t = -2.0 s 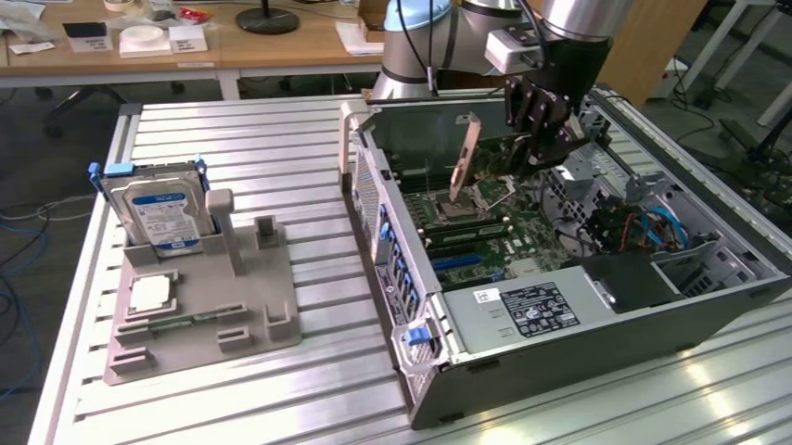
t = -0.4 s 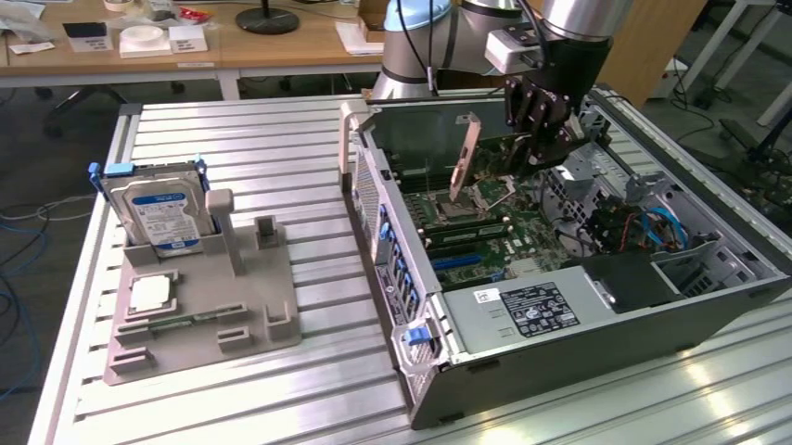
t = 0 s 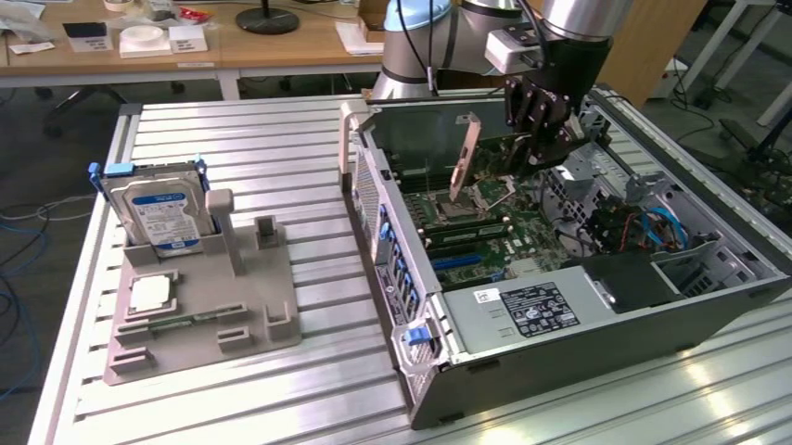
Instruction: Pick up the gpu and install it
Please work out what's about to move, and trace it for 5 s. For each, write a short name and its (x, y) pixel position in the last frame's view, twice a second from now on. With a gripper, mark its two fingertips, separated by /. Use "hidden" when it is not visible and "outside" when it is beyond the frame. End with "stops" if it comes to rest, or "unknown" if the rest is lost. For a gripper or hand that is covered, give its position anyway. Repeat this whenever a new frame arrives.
green graphics card with metal bracket: (505, 159) (504, 160) (503, 161) (501, 161) (498, 163) (493, 166) (488, 170) (484, 174) (483, 177) (484, 182) (480, 186)
gripper: (516, 164)/(524, 173) (516, 164)/(524, 174) (516, 166)/(523, 175) (515, 168)/(522, 178) (511, 169)/(517, 179) (506, 173)/(513, 183) (501, 179)/(508, 188) (498, 184)/(504, 194) (498, 187)/(504, 197) (500, 192)/(506, 202) (494, 196)/(500, 206)

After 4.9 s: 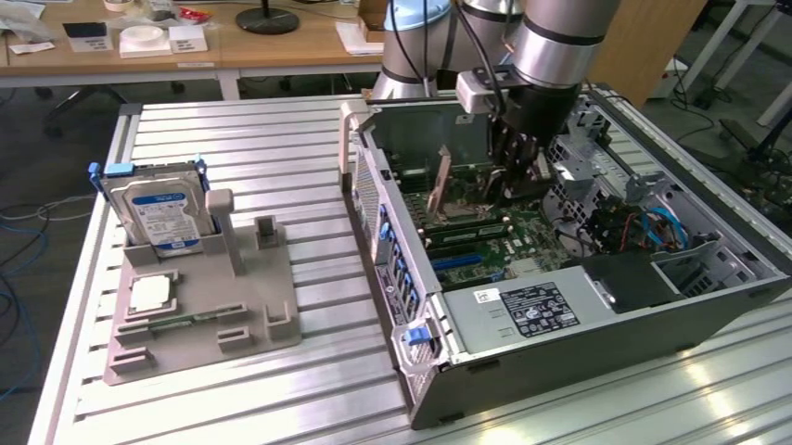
green graphics card with metal bracket: (480, 185) (478, 190) (475, 193) (471, 197) (471, 201) (469, 205) (467, 210) (464, 216) (463, 220) (460, 226) (458, 231)
gripper: (495, 196)/(501, 206) (492, 198)/(499, 208) (490, 200)/(496, 210) (485, 204)/(491, 214) (485, 209)/(491, 219) (482, 212)/(487, 222) (479, 217)/(485, 227) (475, 222)/(480, 232) (475, 227)/(480, 237) (469, 231)/(475, 242) (468, 236)/(473, 247)

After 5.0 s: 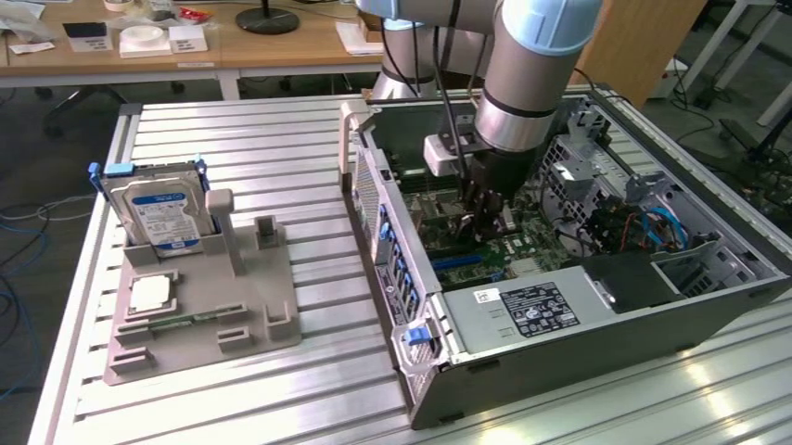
gripper: (468, 236)/(473, 247) (464, 240)/(469, 251) (462, 244)/(467, 255) (460, 245)/(465, 255) stops

